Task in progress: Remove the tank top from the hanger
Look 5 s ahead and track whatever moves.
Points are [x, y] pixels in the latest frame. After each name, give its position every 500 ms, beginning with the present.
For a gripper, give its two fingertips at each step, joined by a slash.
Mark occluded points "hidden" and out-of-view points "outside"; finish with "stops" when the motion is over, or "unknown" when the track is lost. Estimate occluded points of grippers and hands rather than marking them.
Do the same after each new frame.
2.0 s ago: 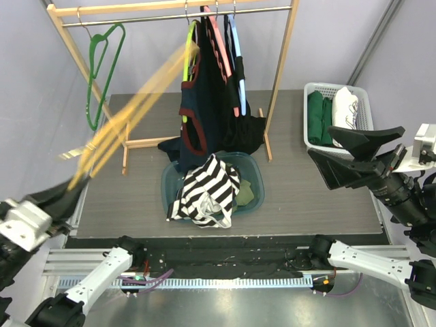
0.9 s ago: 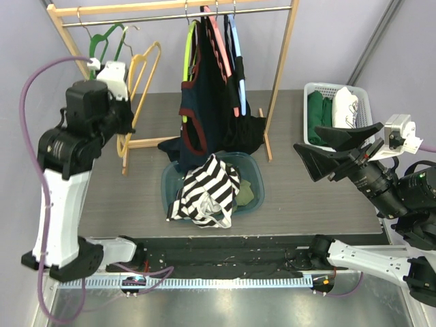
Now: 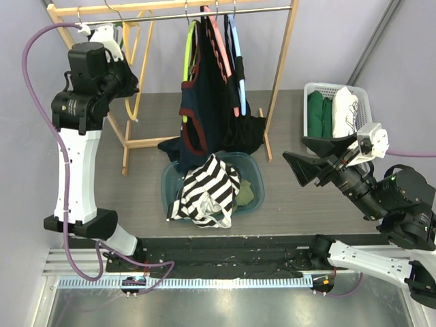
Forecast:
yellow-orange hanger: [136, 59] [135, 62] [129, 67] [117, 64] [107, 61] [114, 61] [135, 75] [145, 103] [136, 84] [143, 71] [151, 66]
robot's left gripper: [134, 80]/[135, 79] [136, 85]/[138, 85] [128, 91]/[129, 91] [124, 90]/[125, 90] [113, 82]/[114, 81] [120, 79]/[122, 79] [126, 99]/[128, 99] [141, 132]/[142, 133] [127, 108]/[129, 108] [139, 94]/[141, 94] [147, 90]/[148, 90]
robot's right gripper: [282, 151]/[299, 137] [290, 151]/[306, 138] [297, 151]/[312, 139] [297, 153]/[311, 141] [296, 154]/[309, 143] [294, 155]/[306, 145] [271, 144]/[282, 133] [228, 123]/[229, 122] [237, 137]/[238, 136] [265, 144]/[265, 144] [278, 150]/[278, 150]

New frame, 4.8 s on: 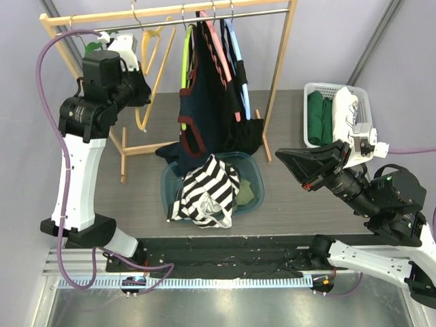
yellow-orange hanger: [151, 65] [149, 69] [148, 69] [147, 70] [145, 71] [147, 70] [150, 70] [143, 71] [151, 71] stops
lime green hanger: [187, 71] [186, 69] [186, 69] [183, 68] [179, 68] [183, 69] [186, 69] [185, 68] [192, 69] [194, 66] [199, 61]
robot's left gripper: [147, 90]/[148, 90] [146, 93]/[147, 93] [119, 91]/[141, 90] [96, 87]/[120, 87] [103, 99]/[124, 101] [106, 102]/[127, 104] [106, 102]/[126, 104] [104, 104]/[125, 105] [106, 105]/[126, 106] [107, 108]/[127, 110] [107, 110]/[126, 111]
robot's right gripper: [274, 149]/[275, 148] [281, 150]/[281, 150] [281, 148]/[283, 145] [199, 87]/[214, 81] [172, 95]/[190, 89] [175, 82]/[201, 76] [171, 85]/[196, 80] [188, 98]/[193, 97] [205, 96]/[208, 95] [201, 89]/[205, 87] [206, 85]/[210, 83]

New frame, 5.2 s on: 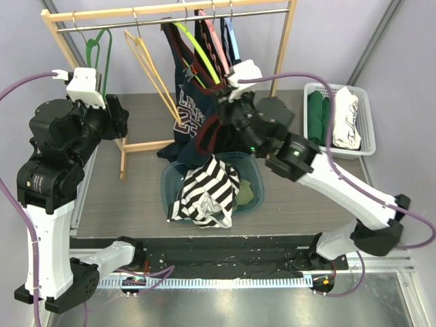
lime green hanger: [200, 59] [215, 56] [230, 53] [239, 63] [223, 124] [223, 131] [225, 131] [227, 129] [245, 133] [258, 141] [264, 150]
navy tank top with maroon trim: [194, 107] [204, 108] [213, 108] [221, 117] [217, 159] [218, 165] [218, 165] [218, 164] [223, 161] [232, 164] [237, 170]
robot's left gripper: [107, 110]/[126, 111] [108, 108]/[127, 109] [110, 107]/[129, 108] [110, 107]/[129, 108] [117, 108]/[140, 114] [138, 117]/[157, 128] [154, 111]/[168, 116] [163, 109]/[164, 109] [153, 101]/[153, 102] [156, 108]/[156, 108] [157, 117]/[157, 117]
robot's right gripper: [213, 91]/[217, 89] [247, 110]/[250, 108] [283, 102]/[286, 99] [285, 113]/[288, 109] [284, 161]/[285, 157] [279, 162]/[281, 159] [275, 163]/[277, 160] [275, 162]/[277, 159] [295, 169]/[296, 166] [310, 180]/[312, 177] [321, 190]/[322, 186]

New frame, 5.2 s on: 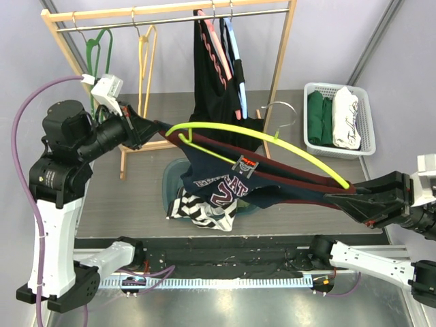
lime green hanger: [266, 154] [259, 152] [247, 146] [248, 114] [209, 134] [187, 155] [179, 153] [167, 134] [167, 127] [166, 125] [163, 125]
navy tank top with maroon trim: [238, 172] [239, 175] [237, 179] [244, 188] [235, 191] [233, 192] [230, 189] [228, 180] [231, 175] [233, 171] [232, 167]
robot's left gripper: [159, 123]/[159, 123] [162, 133]/[168, 135] [127, 115]/[155, 133] [159, 148]/[172, 175] [145, 112]/[163, 152] [163, 113]/[173, 151] [166, 130]/[168, 137] [147, 105]/[152, 112] [149, 102]/[153, 109] [147, 107]/[150, 112] [143, 108]/[146, 112]
robot's right gripper: [323, 192]/[324, 188] [318, 187]/[318, 182] [306, 181]/[307, 176] [296, 158]/[298, 155] [259, 166]/[261, 162] [249, 178]/[249, 174] [243, 165]/[244, 161] [222, 139]/[235, 124] [221, 141]/[245, 119] [229, 146]/[252, 124] [245, 148]/[254, 139]

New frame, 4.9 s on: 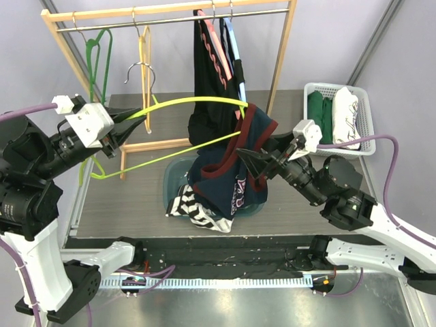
lime green hanger: [163, 125] [163, 125] [164, 138] [145, 113] [131, 88] [122, 85] [103, 81] [98, 80] [100, 78] [106, 75] [112, 78]
navy tank top with maroon trim: [232, 168] [232, 166] [241, 161] [234, 148] [225, 128] [220, 132] [208, 145] [213, 177] [216, 198] stops
robot's left gripper: [143, 108]/[146, 113] [143, 108]/[146, 113] [140, 123]/[142, 128] [105, 103]/[109, 106] [97, 94]/[101, 97] [83, 96]/[87, 98] [64, 93]/[69, 94] [60, 93]/[65, 94] [60, 90]/[65, 91] [68, 87]/[73, 88] [76, 88]/[81, 90]
robot's right gripper: [237, 148]/[251, 136] [256, 140]/[256, 140] [286, 119]/[286, 119] [251, 135]/[251, 134] [257, 84]/[257, 84] [213, 76]/[214, 75] [205, 86]/[205, 86] [202, 153]/[202, 153] [210, 176]/[210, 176] [207, 183]/[208, 182] [212, 171]/[235, 160]

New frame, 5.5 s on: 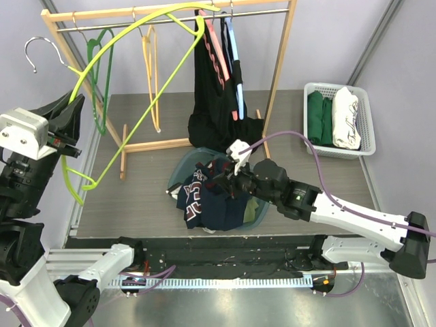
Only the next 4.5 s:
lime green hanger: [117, 80] [145, 114] [162, 154] [165, 159] [166, 173] [172, 195] [171, 192] [169, 185] [207, 144] [232, 108]
robot's left gripper: [80, 89]/[84, 91] [120, 110]/[123, 113] [143, 137]/[145, 142] [146, 140]/[148, 144] [143, 153]/[144, 155] [147, 165]/[148, 167] [147, 163]/[148, 165] [146, 156]/[147, 159] [110, 123]/[140, 151] [83, 96]/[127, 122]
robot's right gripper: [215, 179]/[216, 178] [212, 192]/[212, 192] [219, 194]/[233, 183] [240, 197]/[252, 170] [266, 208]/[274, 175] [230, 195]/[237, 162] [221, 193]/[222, 175] [220, 187]/[220, 184] [259, 159]/[260, 156] [254, 124]/[257, 121]

